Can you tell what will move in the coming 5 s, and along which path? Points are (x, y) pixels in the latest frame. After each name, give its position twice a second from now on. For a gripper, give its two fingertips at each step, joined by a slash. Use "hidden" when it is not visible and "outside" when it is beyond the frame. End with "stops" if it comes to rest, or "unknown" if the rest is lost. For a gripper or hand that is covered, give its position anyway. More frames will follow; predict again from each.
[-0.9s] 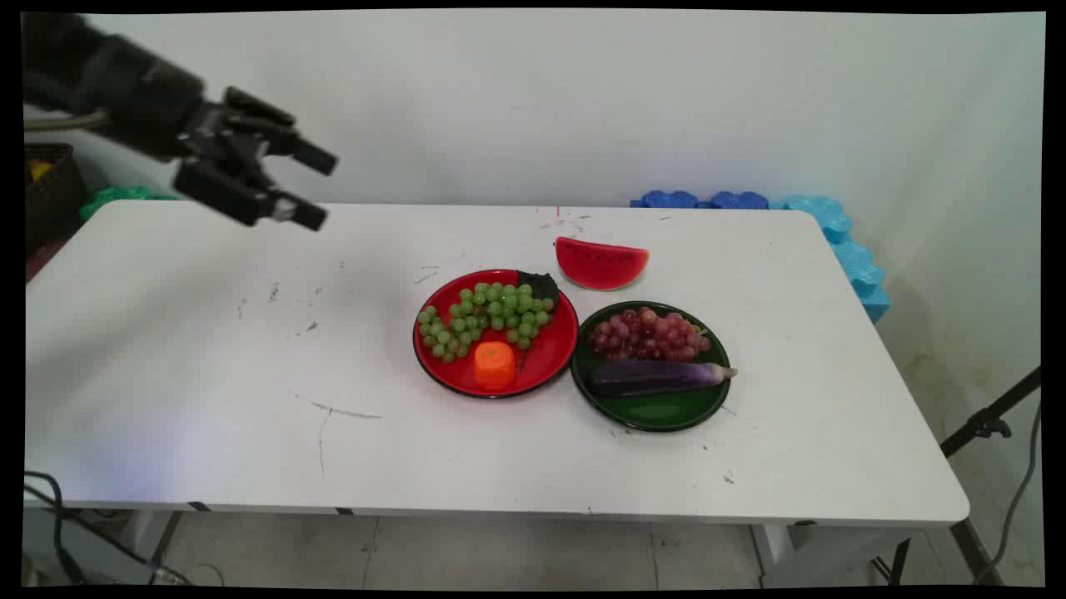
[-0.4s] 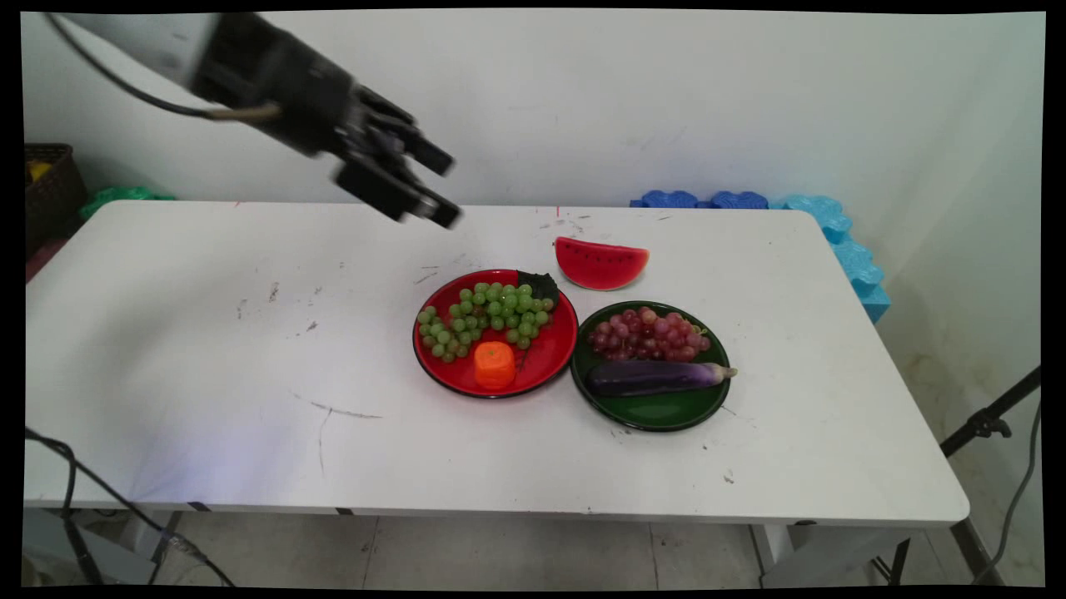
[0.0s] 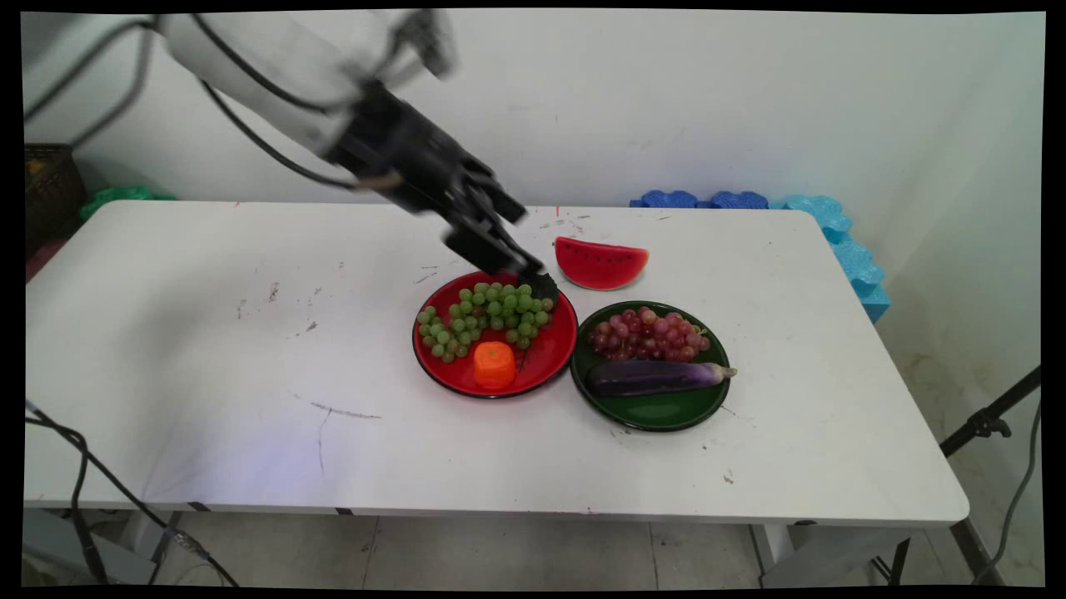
purple eggplant: (656, 376) (656, 376) (656, 376) (656, 376) (657, 376) (659, 373) (659, 355) (635, 341) (602, 379) (570, 418) (546, 449)
black robot gripper: (535, 270)/(520, 213) (604, 349)/(592, 291) (638, 386)/(631, 336) (648, 396)/(638, 349) (648, 397)/(640, 357) (641, 387)/(638, 362) (641, 364)/(640, 341) (619, 347)/(623, 324) (583, 386)/(590, 362) (546, 426)/(557, 400) (521, 458)/(534, 426)

